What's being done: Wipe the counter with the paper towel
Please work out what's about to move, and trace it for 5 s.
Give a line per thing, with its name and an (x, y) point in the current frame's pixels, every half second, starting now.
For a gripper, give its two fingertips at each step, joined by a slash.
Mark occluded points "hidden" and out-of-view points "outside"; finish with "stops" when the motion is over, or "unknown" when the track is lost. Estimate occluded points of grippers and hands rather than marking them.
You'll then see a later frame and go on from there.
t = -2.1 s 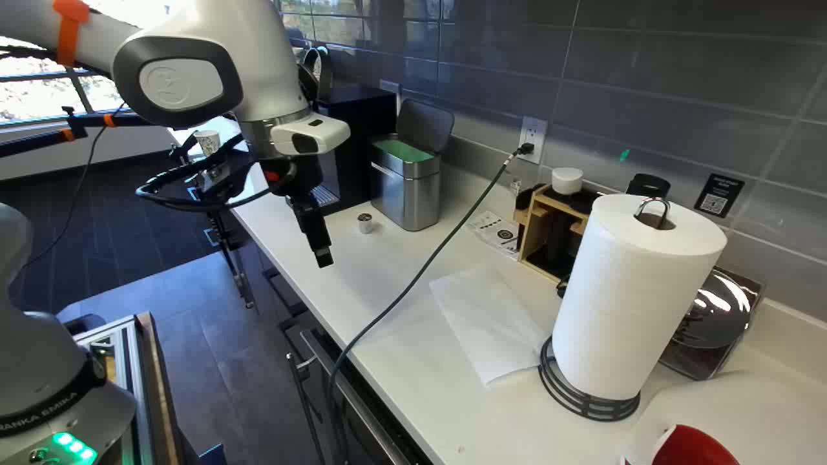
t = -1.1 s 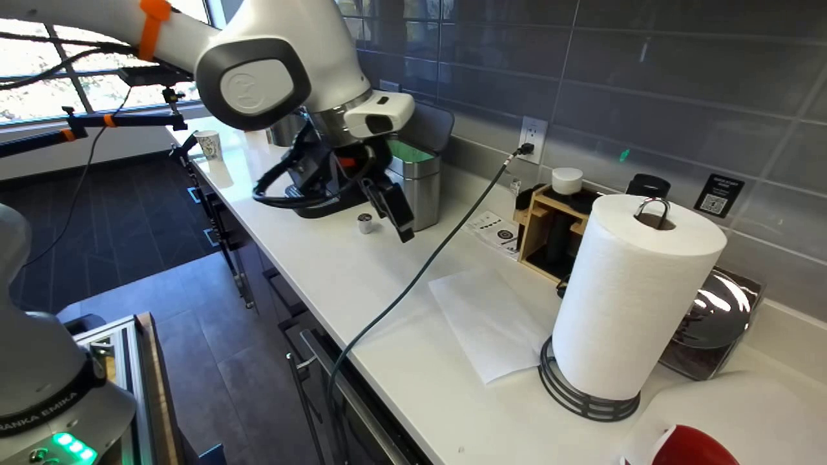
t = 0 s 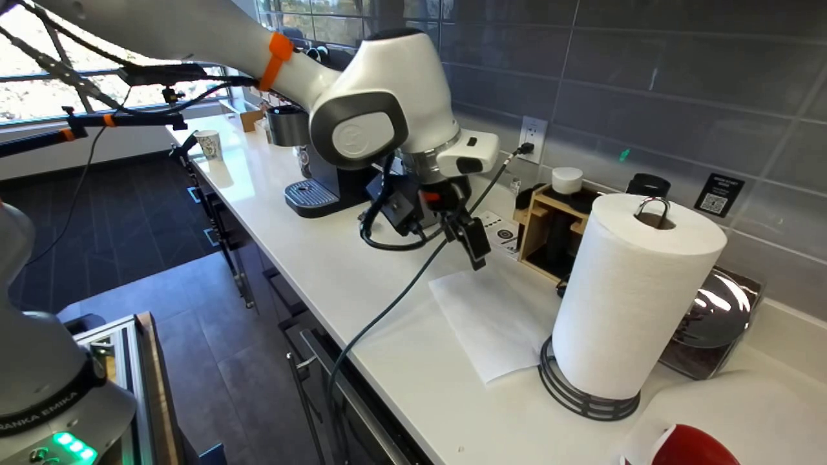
white paper towel sheet: (488, 320) (488, 320) (488, 320) (490, 321) (495, 324) (499, 329) (504, 335) (508, 341) (519, 373) (534, 417) (549, 461)
gripper: (479, 266)/(453, 242) (509, 290)/(485, 264) (508, 295)/(485, 268) (507, 323)/(488, 293) (511, 337)/(494, 307) (516, 330)/(506, 313) (507, 316)/(507, 315) (511, 316)/(511, 316) (560, 376)/(560, 376) (568, 407)/(568, 407) outside

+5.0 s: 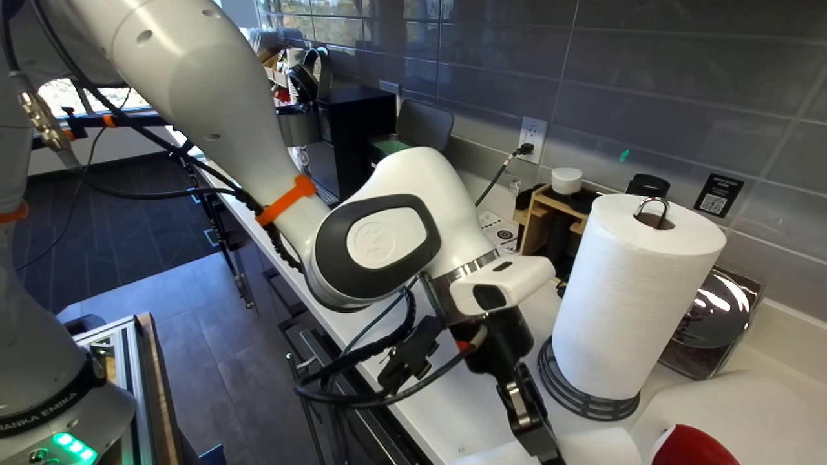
white paper towel sheet: (549, 461) hidden hidden (434, 460) (432, 433) (447, 384) (460, 350) (468, 345) (479, 370) (488, 387) (488, 371)
gripper: outside outside outside (456, 453)/(456, 452) (447, 409)/(446, 408) (460, 356)/(460, 356) (474, 324)/(474, 324) (479, 324)/(479, 324) (493, 334)/(493, 334) (498, 380)/(497, 379) (491, 353)/(491, 352)

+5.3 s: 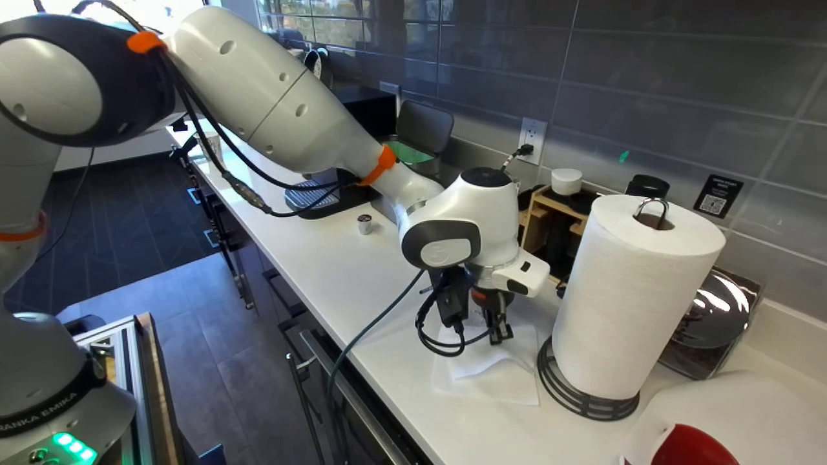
white paper towel sheet: (488, 363) (485, 341) (487, 328) (499, 346) (504, 388) (508, 440) (478, 464) (450, 461) (441, 455) (435, 433) (435, 389)
gripper: (495, 343)/(495, 342) (485, 310)/(485, 310) (495, 313)/(494, 313) (511, 330)/(511, 330) (508, 345)/(508, 344) (534, 436)/(534, 436) outside (464, 453)/(464, 452) (458, 435)/(458, 434) (455, 415)/(455, 414) (452, 370)/(452, 369)

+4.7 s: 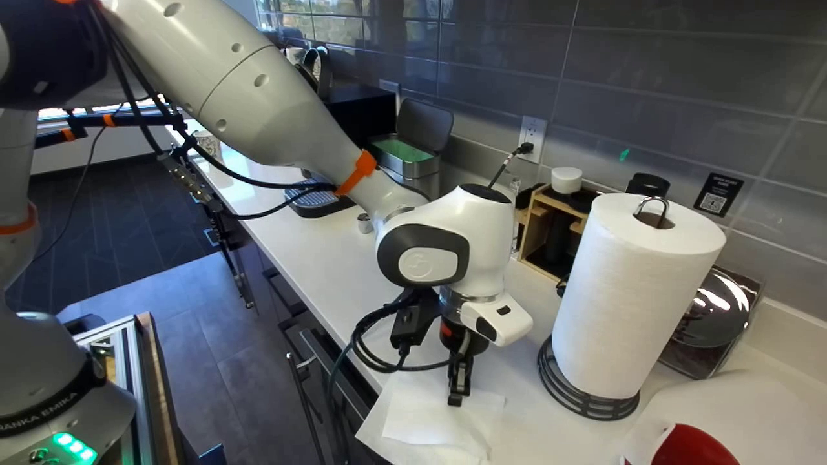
white paper towel sheet: (433, 422) (436, 373) (446, 341) (464, 344) (483, 353) (505, 390) (500, 392) stops
gripper: (454, 404)/(454, 404) (452, 354)/(452, 353) (459, 324)/(459, 324) (471, 312)/(471, 312) (494, 327)/(494, 327) (511, 368)/(511, 367) (495, 373)/(485, 360) (487, 350)/(461, 322) (427, 310)/(406, 286) (379, 265)/(359, 248) (379, 244)/(357, 231)

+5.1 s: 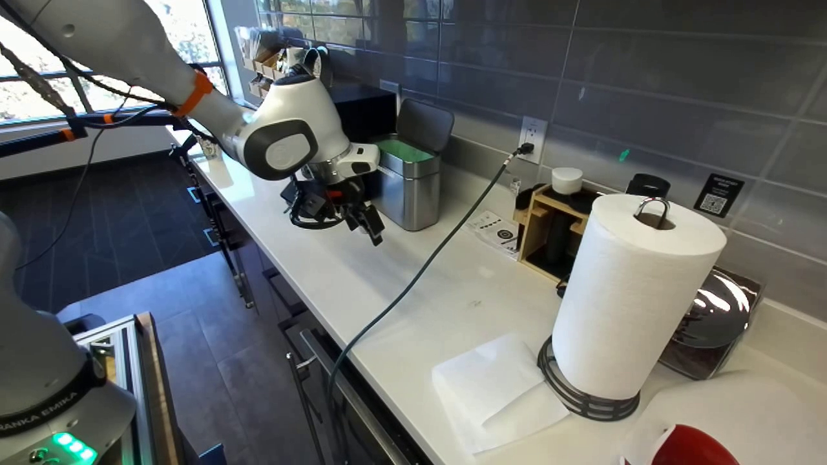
small white coffee pod: hidden (366, 223) (366, 223) (366, 223) (366, 223) (366, 223) (366, 223) (366, 224) (367, 224) (361, 218) (350, 208)
gripper: (378, 243)/(356, 230) (368, 229)/(349, 216) (368, 224)/(349, 211) (363, 221)/(344, 209) (371, 219)/(351, 210) (374, 220)/(360, 213) (380, 221)/(366, 214) (376, 224)/(359, 215) (374, 225)/(361, 218) (371, 219)/(361, 214) (364, 211)/(354, 207)

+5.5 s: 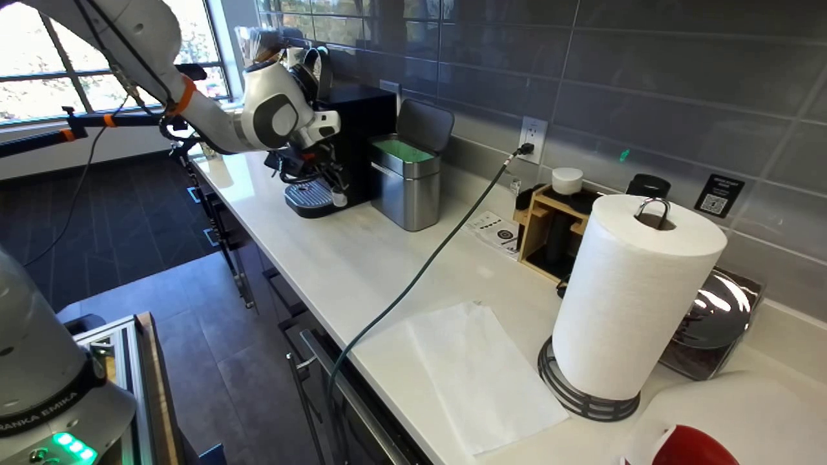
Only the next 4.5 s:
small white coffee pod: (339, 198) (326, 171) (316, 153) (308, 140) (297, 123) (285, 103) (284, 96) (293, 101) (293, 106) hidden
gripper: (348, 193)/(337, 189) (336, 166)/(324, 163) (316, 135)/(304, 135) (314, 127)/(301, 128) (300, 111)/(286, 112) (274, 87)/(259, 89) (287, 88)/(272, 91) (294, 85)/(279, 89) stops

